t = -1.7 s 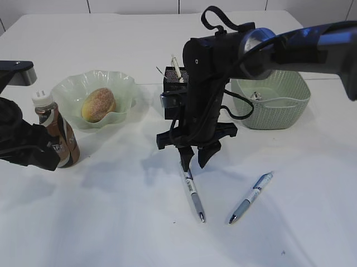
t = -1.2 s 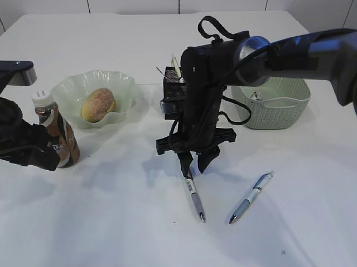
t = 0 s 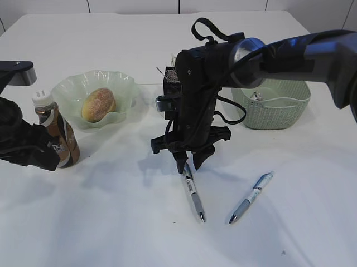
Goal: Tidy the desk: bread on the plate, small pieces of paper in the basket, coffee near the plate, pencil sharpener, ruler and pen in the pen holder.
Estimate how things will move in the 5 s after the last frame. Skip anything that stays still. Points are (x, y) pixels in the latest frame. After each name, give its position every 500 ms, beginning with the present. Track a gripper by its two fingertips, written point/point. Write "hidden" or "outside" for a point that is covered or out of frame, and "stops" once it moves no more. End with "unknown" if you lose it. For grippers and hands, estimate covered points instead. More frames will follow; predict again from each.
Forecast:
white pen with grey grip: (192, 190) (192, 190) (192, 190) (188, 179) (182, 159) (168, 103) (169, 74) (168, 69) (165, 66) (174, 51) (183, 36)
robot's right gripper: (181, 169)/(195, 166) (180, 168)/(195, 165) (180, 171)/(194, 168) (183, 170)/(191, 169) (173, 145)/(179, 143) (159, 83)/(165, 82) (160, 50)/(166, 49) (167, 54)/(173, 52) (157, 42)/(162, 40) (170, 29)/(176, 27) (182, 13)/(188, 11)

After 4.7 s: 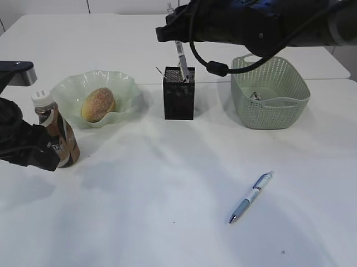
white pen with grey grip: (178, 44) (185, 31) (181, 42) (181, 38) (181, 43) (181, 55) (181, 66) (181, 66) (179, 81) (179, 87) (180, 87)
robot's left gripper: (35, 160)/(56, 162) (35, 160)/(57, 162) (35, 160)/(57, 162) (35, 159)/(57, 161) (38, 151)/(60, 153) (39, 148)/(61, 150) stops
robot's right gripper: (173, 25)/(178, 22) (183, 10)/(188, 9) (179, 22)/(185, 20) (182, 17)/(188, 16) (184, 15)/(190, 14) (181, 21)/(187, 20) (180, 45)/(185, 44) (180, 45)/(185, 43) (178, 44)/(186, 42) (174, 44)/(190, 40) (176, 36)/(193, 31)

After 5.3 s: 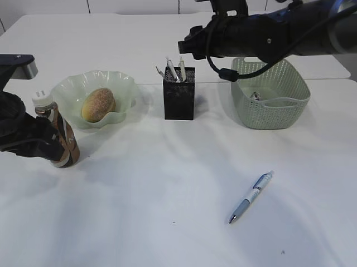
robot's left gripper: (39, 150)/(61, 152) (36, 161)/(58, 163) (33, 167)/(55, 169) (31, 173)/(53, 175) (32, 180)/(54, 182) stops
robot's right gripper: (190, 46)/(207, 42) (209, 79)/(228, 77) (230, 130)/(250, 131) (242, 145)/(263, 145) (265, 145)/(288, 149) (258, 155)/(279, 166) (251, 165)/(270, 174) (252, 181)/(271, 191) (252, 173)/(269, 185) (250, 182)/(267, 194) (248, 186)/(264, 198)

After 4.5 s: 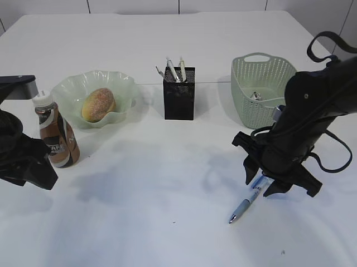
white pen with blue grip: (252, 197) (252, 197) (252, 197) (252, 195) (253, 194) (256, 187) (256, 161) (246, 120) (233, 91) (220, 64) (207, 37)
robot's left gripper: (32, 179)/(54, 181) (32, 179)/(54, 181) (32, 179)/(54, 180) (33, 176)/(56, 177) (34, 176)/(56, 177) (34, 174)/(57, 175) (35, 173)/(57, 174) (35, 172)/(57, 174) (35, 172)/(57, 173) (37, 169)/(59, 170) (39, 162)/(61, 162)
robot's right gripper: (250, 183)/(266, 194) (248, 186)/(264, 198) (247, 187)/(261, 197) (252, 190)/(258, 194) (255, 190)/(260, 193) (259, 193)/(264, 196) (258, 158)/(263, 160) (244, 115)/(249, 115) (230, 86)/(235, 86) (215, 53)/(219, 53) (208, 30)/(212, 30)

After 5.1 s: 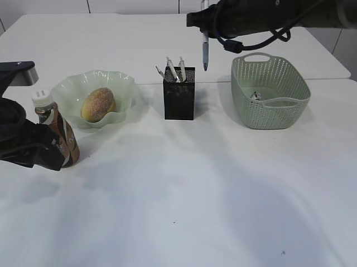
white pen with blue grip: (205, 32) (191, 36) (185, 44) (184, 53) (183, 63) (183, 74) (183, 82) stops
robot's left gripper: (39, 161)/(61, 162) (40, 158)/(62, 159) (41, 157)/(62, 158) (41, 156)/(63, 157) (41, 155)/(63, 156) (42, 154)/(63, 155) (40, 155)/(62, 156) (23, 151)/(45, 154) outside/(8, 134) outside outside
robot's right gripper: (204, 29)/(208, 29) (186, 25)/(190, 25) (183, 41)/(187, 40) (183, 43)/(186, 42) (181, 53)/(186, 52) (175, 54)/(191, 51) (191, 49)/(209, 44) (223, 41)/(244, 33) (259, 66)/(283, 56) (343, 126)/outside outside

